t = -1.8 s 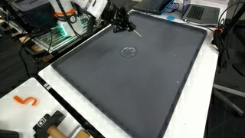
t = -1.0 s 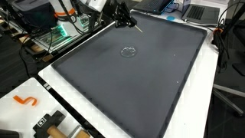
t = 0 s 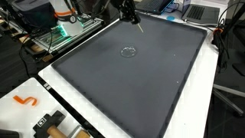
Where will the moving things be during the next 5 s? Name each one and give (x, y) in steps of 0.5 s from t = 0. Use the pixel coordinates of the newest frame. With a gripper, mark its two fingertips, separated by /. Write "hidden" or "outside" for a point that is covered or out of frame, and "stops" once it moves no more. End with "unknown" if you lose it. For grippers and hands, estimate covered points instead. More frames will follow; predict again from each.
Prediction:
thin wooden stick: (140, 28) (141, 26) (141, 25) (140, 21) (140, 19) (138, 23) (133, 32) (129, 39) (127, 44) stops
gripper: (137, 23)/(137, 21) (138, 21)/(139, 20) (140, 19)/(141, 17) (140, 14)/(141, 13) (141, 10)/(142, 9) (140, 15)/(141, 14) (134, 27)/(135, 26) (130, 35)/(131, 34) (129, 39)/(129, 38) stops

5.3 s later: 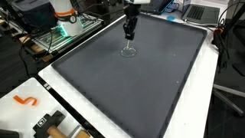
thin wooden stick: (128, 44) (135, 39) (144, 37) (148, 37) (152, 38) (152, 35) (151, 29) (146, 19) (142, 13) (140, 13) (137, 16)
gripper: (129, 39)/(130, 38) (137, 32)/(137, 31) (146, 31)/(147, 30) (153, 34)/(153, 33) (156, 33)/(156, 32) (158, 29)/(158, 28) (155, 21)/(155, 21) (148, 11)/(149, 10) (143, 4)/(143, 3) (141, 3)/(142, 1) (136, 8)/(137, 7)

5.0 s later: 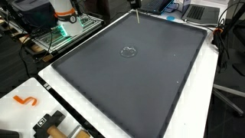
thin wooden stick: (137, 16) (136, 20) (137, 22) (138, 22) (140, 23) (139, 26) (136, 31) (134, 32) (134, 31) (134, 26) (134, 17)
gripper: (136, 8)/(137, 7) (134, 14)/(134, 12) (134, 16)/(134, 14) (135, 17)/(135, 15) (137, 17)/(137, 15) (136, 21)/(136, 19) (133, 28)/(133, 26) (131, 29)/(132, 27) (132, 27)/(132, 25) (133, 20)/(134, 19) (134, 11)/(134, 9)

